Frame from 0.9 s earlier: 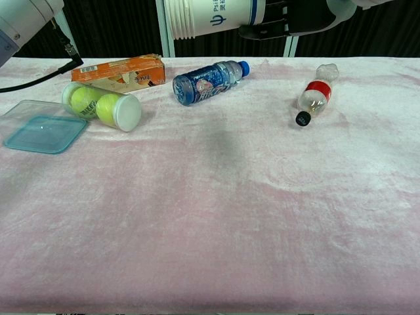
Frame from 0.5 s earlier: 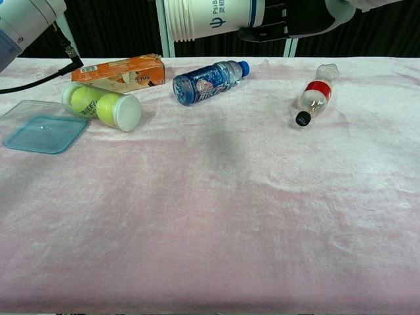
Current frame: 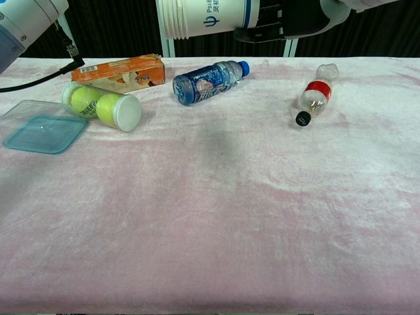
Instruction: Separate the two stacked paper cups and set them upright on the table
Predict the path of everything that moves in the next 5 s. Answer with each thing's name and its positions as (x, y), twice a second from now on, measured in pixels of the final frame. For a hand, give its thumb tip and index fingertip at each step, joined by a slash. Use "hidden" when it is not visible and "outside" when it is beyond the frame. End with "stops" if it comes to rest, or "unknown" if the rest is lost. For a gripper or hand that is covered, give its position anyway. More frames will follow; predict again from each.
single white paper cup: (199, 11) (198, 6) (180, 2) (146, 1) (107, 4) (75, 68) (53, 122) (57, 149) (60, 158) stops
stack of white paper cups: (211, 10) (211, 6) (226, 6) (251, 7) (282, 20) (297, 65) (303, 111) (304, 136) (312, 142) stops
left robot hand: outside outside outside outside outside (41, 69)/(59, 64) (39, 100)/(56, 95) (53, 131)/(69, 127) (71, 135)/(93, 123) (68, 115)/(97, 91) outside
right robot hand: (234, 34)/(232, 5) (235, 30)/(232, 2) (251, 30)/(248, 2) (276, 28)/(272, 2) (312, 31)/(299, 5) (303, 70)/(292, 49) (299, 116)/(289, 98) (302, 140)/(290, 123) (309, 147)/(298, 130) (316, 162)/(287, 119) outside

